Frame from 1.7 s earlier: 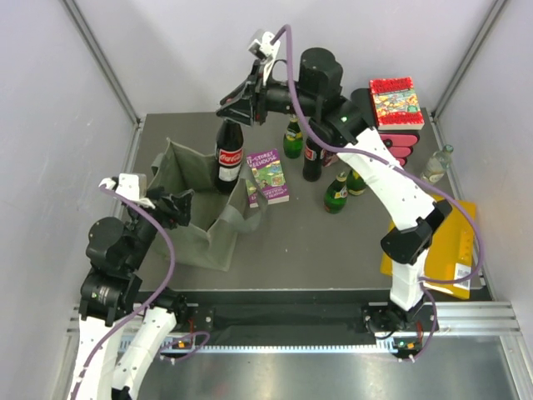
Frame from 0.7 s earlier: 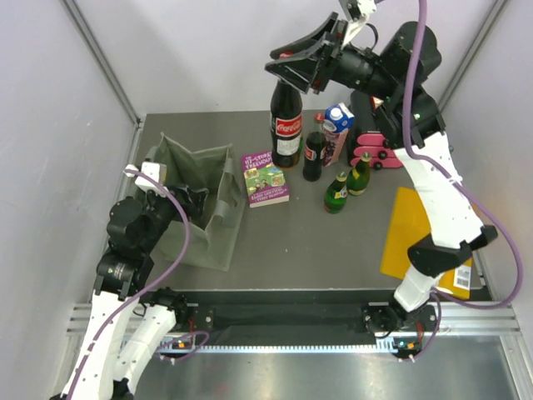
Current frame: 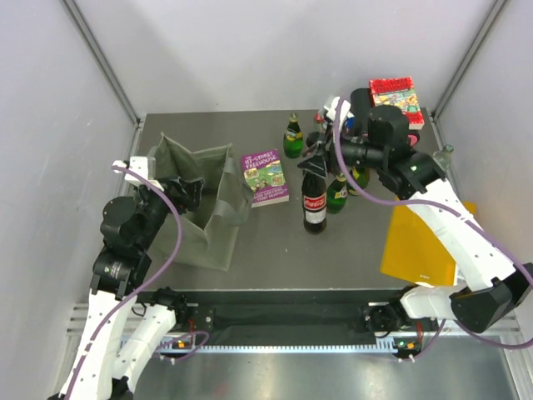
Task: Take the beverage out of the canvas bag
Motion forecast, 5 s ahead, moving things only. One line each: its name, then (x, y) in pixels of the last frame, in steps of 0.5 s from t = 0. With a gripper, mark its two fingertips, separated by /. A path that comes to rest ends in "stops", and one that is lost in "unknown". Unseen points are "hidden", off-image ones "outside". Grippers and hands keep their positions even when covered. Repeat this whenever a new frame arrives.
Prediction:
Coca-Cola glass bottle: (314, 198) (316, 197) (308, 190) (309, 187) stops
robot's left gripper: (176, 177)/(202, 178) (174, 177)/(199, 177) (172, 177)/(197, 177) (171, 179)/(196, 179) (174, 177)/(199, 175) (173, 173)/(197, 167) (166, 178)/(191, 169) (145, 185)/(172, 175) (146, 176)/(176, 167) (151, 170)/(181, 164) (146, 160)/(176, 154)
robot's right gripper: (299, 161)/(303, 154) (306, 167)/(310, 161) (300, 159)/(304, 153) (300, 155)/(305, 149) (304, 160)/(310, 152) (303, 152)/(313, 138) (249, 185)/(253, 165) (217, 191)/(233, 177) (208, 176)/(234, 173) (216, 173)/(227, 173) (222, 173)/(223, 173)

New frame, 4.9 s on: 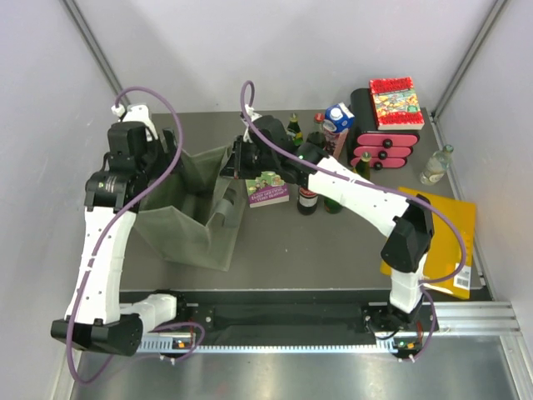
olive canvas bag: (191, 205) (190, 205) (189, 206) (187, 208) (187, 203) (194, 207) (203, 221) (204, 221) (198, 208) (197, 200) (200, 197)
green glass bottle: hidden hidden hidden (204, 229) (205, 219) (211, 215) (218, 224) (218, 225) (217, 223) (217, 223) hidden
robot's left gripper: (148, 164)/(177, 158) (146, 170)/(175, 167) (137, 164)/(166, 161) (138, 174)/(167, 171) (151, 178)/(151, 178) (158, 196)/(158, 196) (169, 214)/(169, 214) (168, 223)/(169, 223) (142, 183)/(160, 175) (180, 194)/(196, 186) (199, 192)/(218, 187)
robot's right gripper: (222, 174)/(224, 174) (221, 173)/(222, 173) (215, 172)/(216, 172) (216, 174)/(217, 174) (217, 172)/(217, 172) (223, 176)/(223, 175) (232, 194)/(233, 192) (238, 202)/(238, 200) (216, 186)/(216, 185) (216, 170)/(216, 169) (217, 174)/(225, 160)

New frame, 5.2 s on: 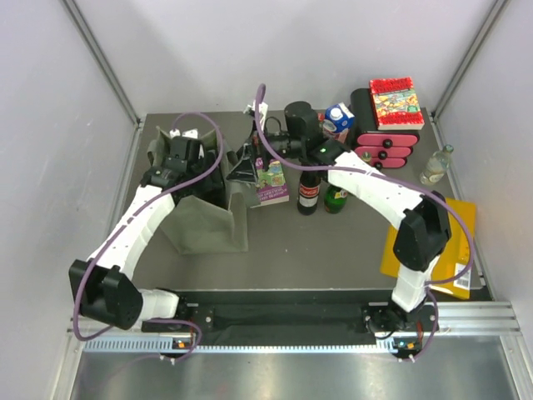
robot's left gripper: (201, 188)/(221, 183) (209, 182)/(229, 176) (194, 169)/(219, 162) (201, 180)/(226, 174) (206, 206)/(231, 202) (212, 212)/(236, 206) (217, 212)/(238, 207) (226, 203)/(226, 203) (216, 186)/(216, 186) (208, 171)/(208, 171) (200, 145)/(200, 145)
robot's right gripper: (226, 176)/(234, 158) (250, 161)/(258, 136) (252, 166)/(259, 143) (252, 170)/(259, 147) (251, 171)/(258, 149) (252, 175)/(260, 154) (252, 178)/(261, 158) (252, 179)/(261, 159) stops

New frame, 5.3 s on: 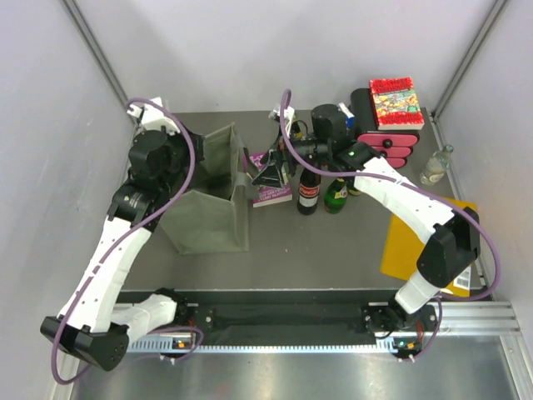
olive canvas bag: (203, 192) (204, 193) (205, 194) (204, 198) (201, 204) (196, 213) (196, 218) (196, 222) (202, 221) (207, 220) (210, 223)
green glass bottle: hidden hidden (227, 214) (226, 219) (223, 227) (222, 229) (221, 231) (220, 233) (220, 234) (220, 234) hidden
robot's left gripper: (199, 137)/(202, 137) (199, 174)/(217, 171) (198, 180)/(216, 176) (201, 196)/(219, 192) (196, 189)/(218, 183) (196, 219)/(216, 212) (192, 225)/(214, 220) (191, 215)/(214, 216) (202, 205)/(224, 221) (216, 217)/(231, 238) (199, 208)/(218, 229)
robot's right gripper: (252, 182)/(260, 162) (242, 169)/(252, 151) (226, 157)/(247, 149) (230, 153)/(231, 153) (229, 167)/(229, 166) (232, 179)/(232, 178) (233, 198)/(233, 197) (235, 205)/(236, 204) (240, 212)/(241, 211) (246, 207)/(246, 206) (251, 217)/(252, 216)

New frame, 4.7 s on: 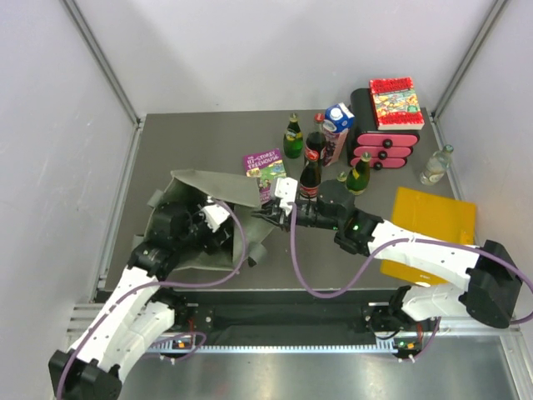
robot's left gripper: (208, 213)/(225, 234) (199, 213)/(217, 235) (206, 222)/(219, 246) (215, 220)/(226, 244) (217, 218)/(228, 242) (217, 218)/(228, 242) (220, 217)/(233, 241) (227, 215)/(239, 238) (231, 213)/(241, 230) (219, 213)/(231, 229) (213, 211)/(225, 227)
robot's right gripper: (251, 212)/(251, 211) (252, 225)/(253, 223) (250, 232)/(250, 230) (245, 229)/(245, 226) (244, 232)/(245, 225) (244, 223)/(244, 222) (242, 227)/(242, 226) (239, 220)/(239, 219) (243, 211)/(244, 210) (241, 198)/(242, 197) (240, 192)/(241, 191)

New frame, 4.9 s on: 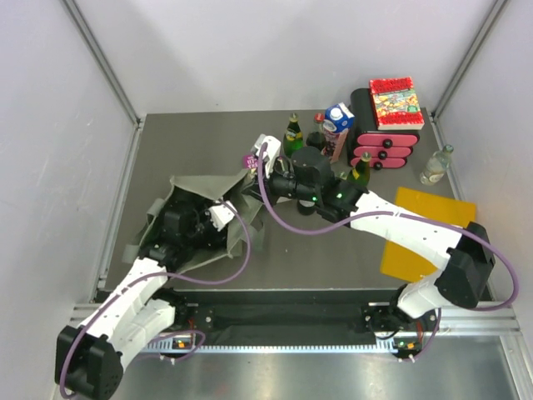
olive canvas bag: (200, 221) (197, 216) (196, 214) (197, 213) (200, 213) (200, 214) (202, 212) (202, 198) stops
green glass bottle: hidden hidden hidden (205, 221) (200, 214) (197, 212) (194, 196) (196, 187) (192, 167) (191, 156) (194, 157)
robot's left gripper: (214, 215)/(226, 230) (212, 203)/(225, 218) (208, 202)/(222, 215) (205, 201)/(221, 213) (197, 193)/(215, 204) (196, 196)/(214, 206) (186, 184)/(205, 192) (182, 173)/(203, 179) (176, 153)/(197, 158) (174, 139)/(196, 142) (179, 142)/(200, 144)
robot's right gripper: (243, 189)/(243, 188) (237, 194)/(238, 193) (238, 190)/(238, 189) (235, 198)/(238, 190) (239, 204)/(245, 186) (244, 212)/(245, 189) (242, 207)/(242, 182) (243, 193)/(245, 164) (240, 196)/(243, 168) (236, 186)/(240, 158) (205, 181)/(213, 148)

